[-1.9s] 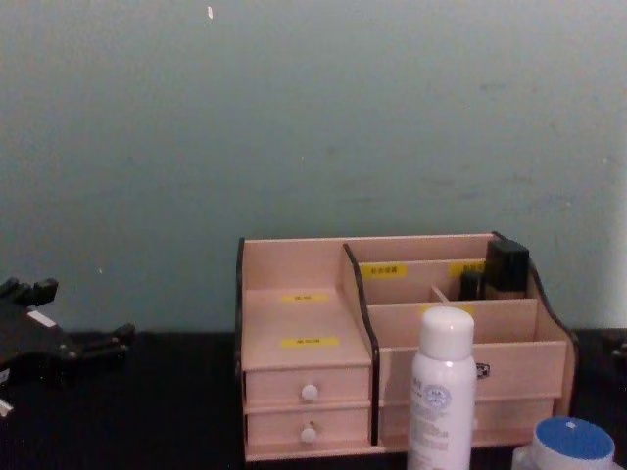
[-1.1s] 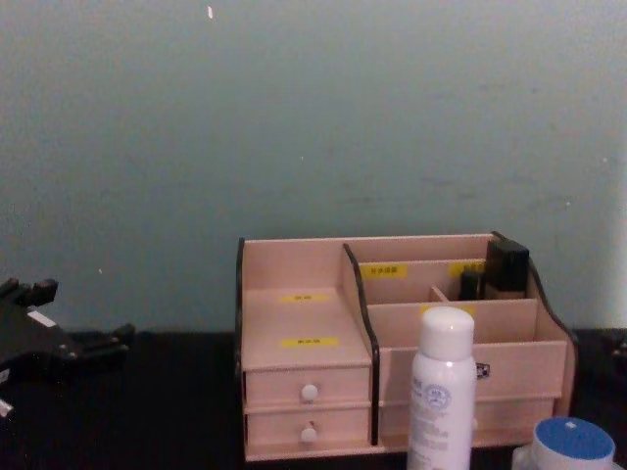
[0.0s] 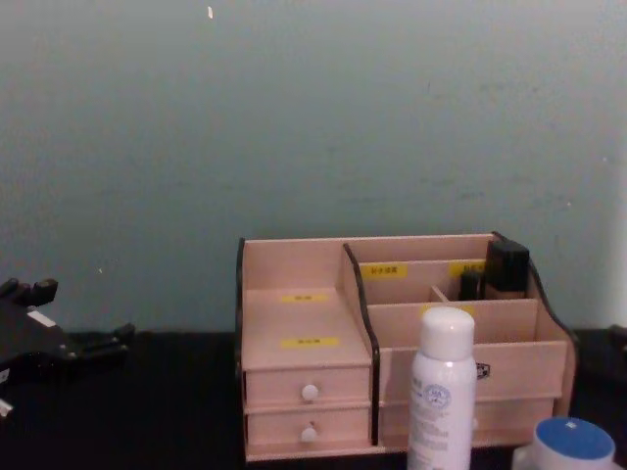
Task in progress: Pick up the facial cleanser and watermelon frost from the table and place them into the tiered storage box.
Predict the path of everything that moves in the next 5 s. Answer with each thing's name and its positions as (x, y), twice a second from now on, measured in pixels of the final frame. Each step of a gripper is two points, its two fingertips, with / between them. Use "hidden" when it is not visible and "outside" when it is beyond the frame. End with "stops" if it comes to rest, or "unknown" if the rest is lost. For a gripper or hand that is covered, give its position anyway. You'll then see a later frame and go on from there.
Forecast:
robot's right gripper: (621, 335)/outside (618, 393)/outside (583, 426)/outside (535, 435)/(584, 377) (473, 416)/(522, 362) (437, 412)/(486, 363) (418, 412)/(468, 367) (409, 410)/(459, 368) (409, 409)/(460, 367) (416, 402)/(452, 372) (419, 399)/(449, 374)

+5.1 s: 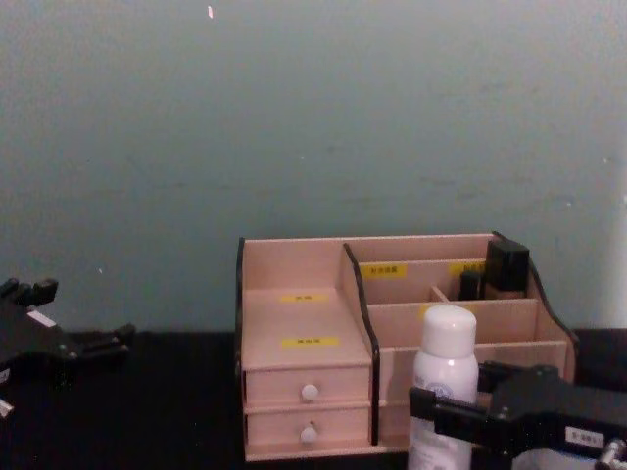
white spray bottle: (444, 400) (443, 306) (442, 212) (439, 195) (429, 207) (415, 222) (412, 247) (412, 261) (412, 263) (410, 266) (408, 270)
robot's right gripper: (419, 399)/(449, 374) (433, 290)/(463, 273) (422, 183)/(456, 173) (418, 184)/(451, 175) (408, 196)/(441, 187) (394, 214)/(427, 204) (390, 240)/(422, 230) (391, 255)/(423, 244) (391, 253)/(423, 243) (383, 257)/(433, 240) (385, 249)/(438, 231)

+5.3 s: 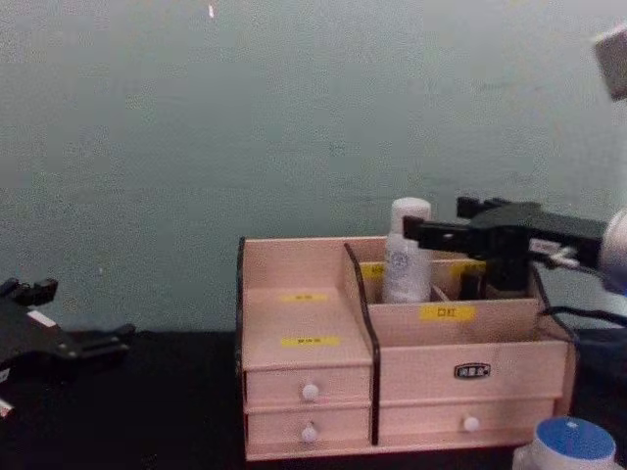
robot's right gripper: (412, 226)/(465, 205) (519, 273)/(565, 243) (584, 407)/(623, 364) (581, 453)/(624, 409) (574, 465)/(616, 420) (561, 468)/(602, 423) outside/(598, 427) outside/(593, 429) outside/(592, 428) outside/(593, 428) (554, 468)/(587, 433)

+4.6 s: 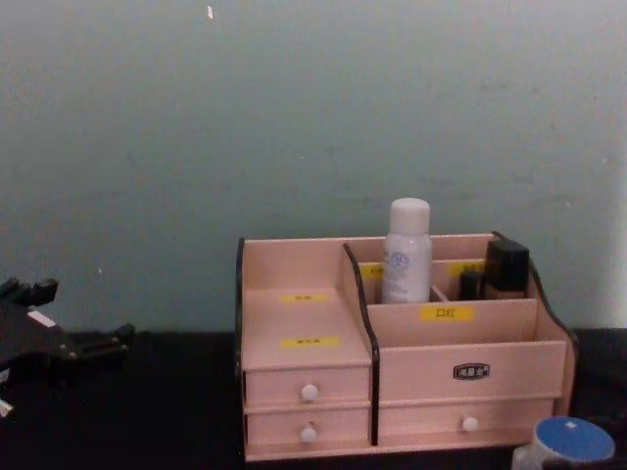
frosted cream jar with blue lid: (568, 467) (566, 466) (566, 466) (537, 444) (508, 422) (479, 399) (427, 364) (375, 328) (327, 298) (311, 292) (305, 300)
robot's right gripper: outside/(593, 428) (555, 467)/(586, 433) (555, 466)/(586, 434) (555, 467)/(585, 435) (542, 467)/(567, 430) (474, 393)/(494, 354) (405, 333)/(429, 297) (347, 305)/(376, 274) (314, 287)/(345, 260) (295, 283)/(329, 260) (288, 290)/(322, 270)

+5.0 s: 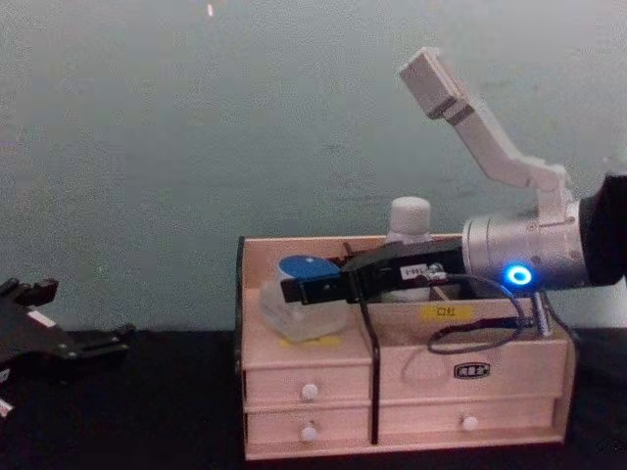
robot's right gripper: (288, 290)/(322, 270) (287, 294)/(321, 273) (288, 295)/(322, 274) (288, 296)/(322, 276) (284, 301)/(330, 273) (284, 296)/(330, 267) (306, 241)/(355, 213) (431, 270)/(474, 237) (611, 266)/outside outside outside

